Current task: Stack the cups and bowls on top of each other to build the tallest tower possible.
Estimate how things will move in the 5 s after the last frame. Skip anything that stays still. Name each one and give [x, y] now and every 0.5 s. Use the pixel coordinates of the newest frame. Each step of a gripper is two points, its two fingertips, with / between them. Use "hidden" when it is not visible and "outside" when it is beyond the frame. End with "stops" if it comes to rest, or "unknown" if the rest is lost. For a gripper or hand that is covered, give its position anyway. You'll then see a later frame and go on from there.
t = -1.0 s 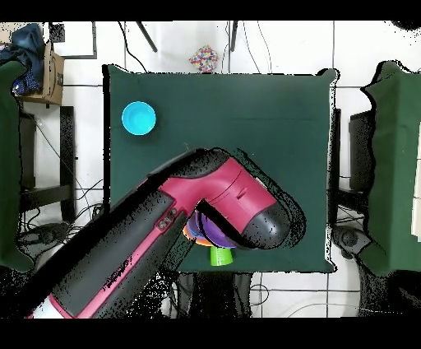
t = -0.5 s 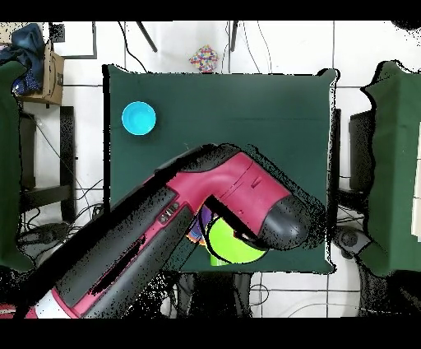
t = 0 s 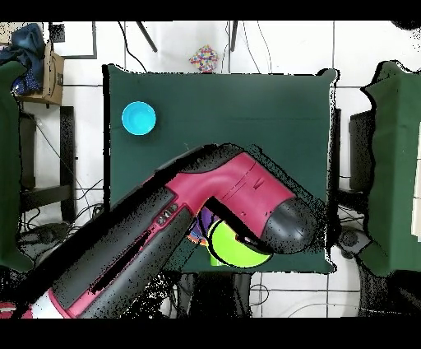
lime green bowl: [242, 237] [241, 237] [240, 236] [235, 232] [234, 228] [234, 227] [235, 227] [236, 225] [235, 223] hidden hidden
gripper: [248, 218]/[248, 218] [248, 218]/[248, 218] [246, 218]/[246, 218] [241, 214]/[241, 214] [241, 210]/[241, 210] [240, 210]/[240, 210] [243, 210]/[243, 210] [245, 209]/[245, 209] [244, 208]/[244, 208] [243, 205]/[243, 205] [239, 207]/[239, 207]

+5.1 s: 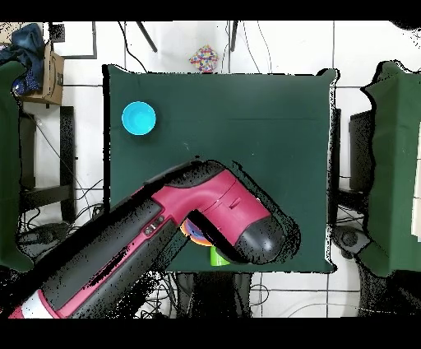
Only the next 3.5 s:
gripper: [238, 208]/[238, 208] [235, 209]/[235, 209] [228, 213]/[232, 200] [225, 213]/[230, 199] [221, 213]/[226, 199] [220, 212]/[225, 197] [212, 196]/[220, 183] [198, 178]/[208, 166]

